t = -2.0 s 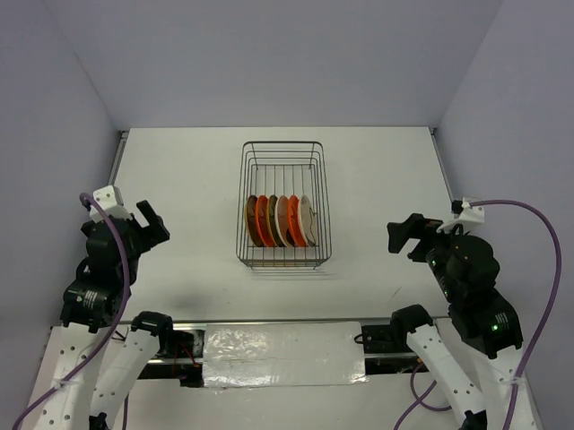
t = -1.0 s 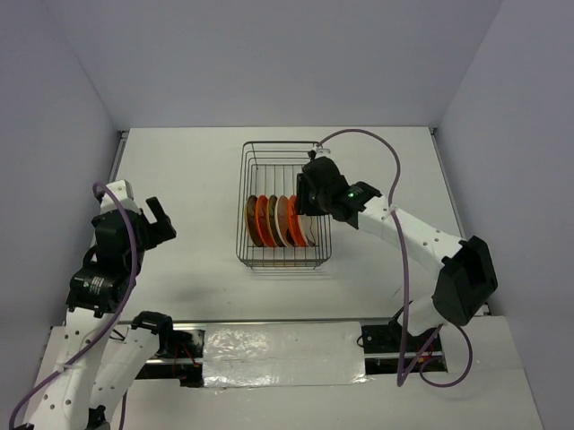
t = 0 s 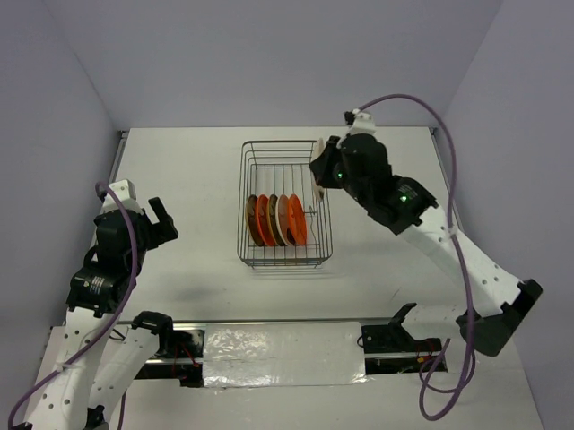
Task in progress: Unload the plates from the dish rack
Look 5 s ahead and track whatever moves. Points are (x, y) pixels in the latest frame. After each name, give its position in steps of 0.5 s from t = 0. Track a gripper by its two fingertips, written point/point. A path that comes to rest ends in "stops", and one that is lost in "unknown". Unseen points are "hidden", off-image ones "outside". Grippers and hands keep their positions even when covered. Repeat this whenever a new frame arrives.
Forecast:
cream plate with dark patch: (317, 169) (366, 170) (362, 178) stops
cream plate with dark patch: (284, 220) (284, 220) (284, 220) (284, 220) (284, 220) (287, 211) (306, 167) (360, 154) (360, 175) stops
robot's right gripper: (313, 164)/(314, 164) (357, 157)/(357, 157) (343, 160)/(363, 163) (280, 198)/(290, 198) (274, 214)/(283, 213) (275, 215)/(275, 215) (302, 158)/(302, 158) (351, 143)/(351, 143) (338, 155)/(362, 158) (285, 183)/(302, 182) (286, 212)/(288, 212)

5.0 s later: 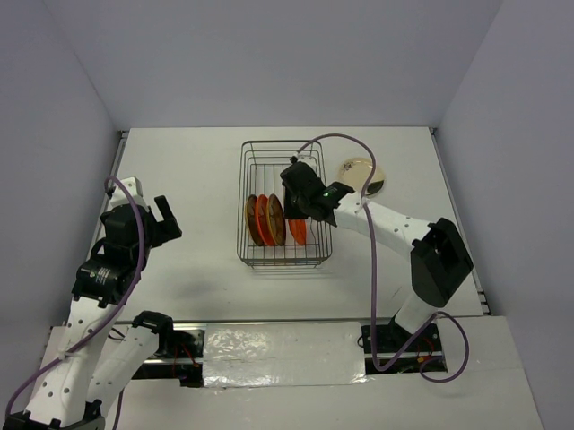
orange plate: (297, 219) (309, 189) (364, 227) (371, 236) (363, 234) (366, 238) stops
orange plate: (265, 220) (265, 220) (265, 220) (265, 220) (265, 220) (265, 220) (265, 216) (277, 185) (355, 225) (368, 237) (368, 238)
robot's left gripper: (140, 227)/(173, 217) (140, 227)/(173, 217) (140, 227)/(173, 217) (141, 227)/(174, 218) (141, 229)/(174, 220) (142, 229)/(176, 220) (143, 228)/(177, 220) (143, 228)/(177, 220) (141, 224)/(175, 213) (164, 214)/(198, 206) (212, 205)/(244, 204)
robot's right gripper: (286, 212)/(288, 212) (296, 188)/(297, 188) (357, 210)/(358, 210) (345, 220)/(368, 223) (263, 199)/(277, 198) (254, 215)/(264, 213) (254, 215)/(254, 215) (277, 172)/(277, 172) (375, 227)/(376, 227) (352, 222)/(364, 223) (351, 198)/(383, 204)

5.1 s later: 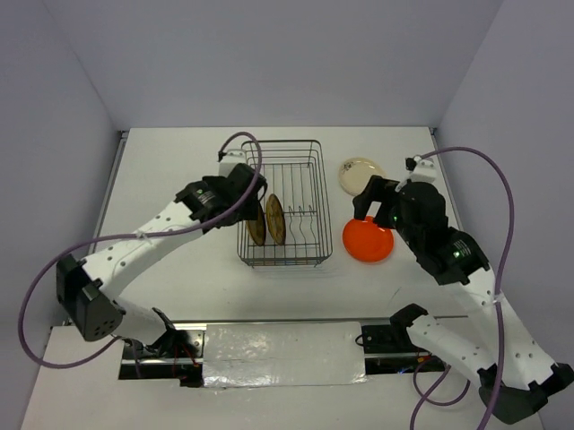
yellow-brown patterned plate: (256, 220) (256, 220) (252, 213) (198, 189) (191, 194) (199, 204) stops
yellow-brown patterned plate: (275, 219) (275, 219) (275, 219) (278, 219) (279, 219) (279, 219) (278, 219) (272, 213) (260, 207) (229, 200) (195, 184)
robot's left gripper: (217, 208)/(246, 207) (236, 213)/(246, 213) (238, 206)/(240, 206) (191, 172)/(193, 172) (171, 196)/(174, 194) (156, 219)/(177, 197) (137, 218)/(166, 201) (141, 201)/(170, 184) (178, 179)/(195, 159) (205, 198)/(208, 195) (173, 187)/(173, 187)
robot's right gripper: (354, 199)/(386, 204) (351, 224)/(383, 227) (354, 224)/(385, 227) (352, 224)/(384, 227) (331, 237)/(358, 238) (272, 216)/(299, 213) (270, 220)/(272, 220) (254, 192)/(255, 192) (260, 225)/(260, 223) (223, 217)/(223, 216) (251, 239)/(273, 209)

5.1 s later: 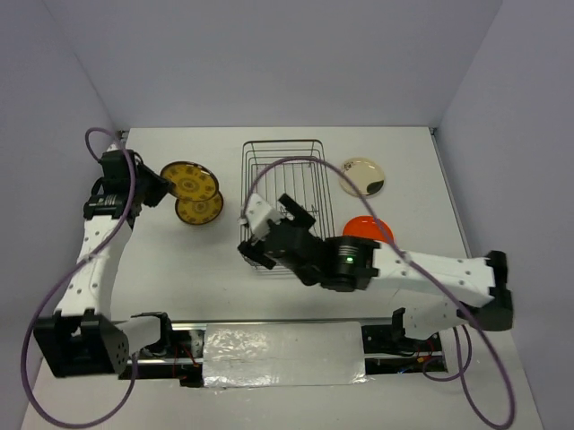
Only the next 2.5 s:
yellow-brown patterned plate: (189, 181) (195, 194) (200, 203) stops
robot's left gripper: (172, 185)/(172, 185) (175, 210)/(190, 192) (138, 195)/(167, 178) (109, 241)/(145, 229) (111, 247)/(147, 235) (114, 248)/(150, 236)
robot's right gripper: (260, 239)/(285, 210) (306, 243)/(338, 222) (344, 222)/(380, 218) (386, 213)/(422, 214) (398, 220)/(433, 223) (390, 224)/(426, 226)

